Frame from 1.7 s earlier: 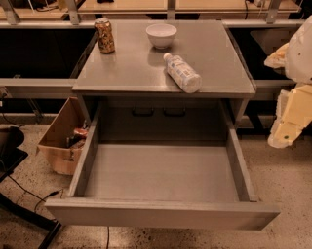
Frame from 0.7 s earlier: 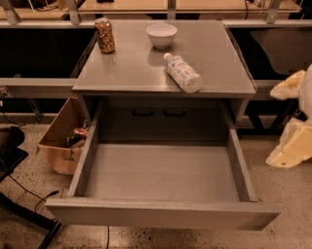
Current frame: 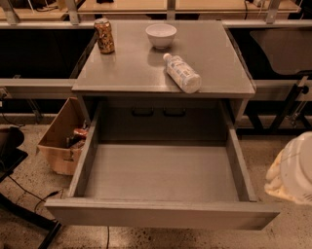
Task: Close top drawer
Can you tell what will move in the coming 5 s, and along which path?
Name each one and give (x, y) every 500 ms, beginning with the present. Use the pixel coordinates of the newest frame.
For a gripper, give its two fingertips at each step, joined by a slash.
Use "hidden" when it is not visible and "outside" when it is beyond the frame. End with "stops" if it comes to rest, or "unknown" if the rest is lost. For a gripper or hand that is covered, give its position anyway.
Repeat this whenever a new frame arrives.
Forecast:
grey top drawer: (162, 168) (162, 168) (162, 168) (162, 168) (162, 162) (162, 156) (162, 153) (162, 148) (162, 143) (162, 138) (163, 134)
robot gripper: (268, 178)/(267, 188) (264, 212)/(263, 218) (260, 247)/(260, 247) (247, 243)/(247, 246) (227, 227)/(226, 232) (214, 215)/(214, 220) (212, 210)/(212, 214) (209, 201)/(209, 206) (205, 190)/(205, 195) (205, 185)/(205, 190) (202, 174)/(202, 179)

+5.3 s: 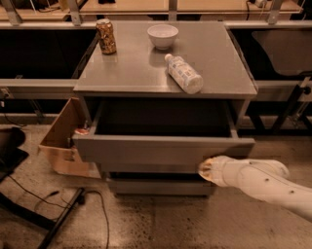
grey top drawer: (163, 131) (163, 128) (162, 126) (162, 123) (162, 120) stops
robot gripper: (200, 167)/(200, 172) (201, 160)/(201, 164) (200, 157)/(200, 162) (197, 147)/(197, 152) (197, 143)/(197, 149) (197, 142)/(199, 156) (197, 133)/(202, 174) (208, 145)/(211, 173) (218, 157)/(219, 171) (232, 165)/(232, 171) (253, 163)/(254, 170)

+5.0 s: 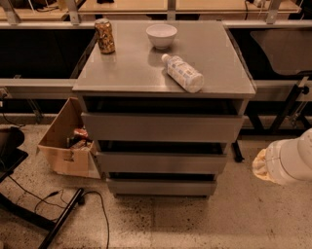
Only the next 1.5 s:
robot gripper: (253, 163)/(254, 170) (253, 164)/(253, 172) (253, 150)/(259, 189) (253, 135)/(264, 204)

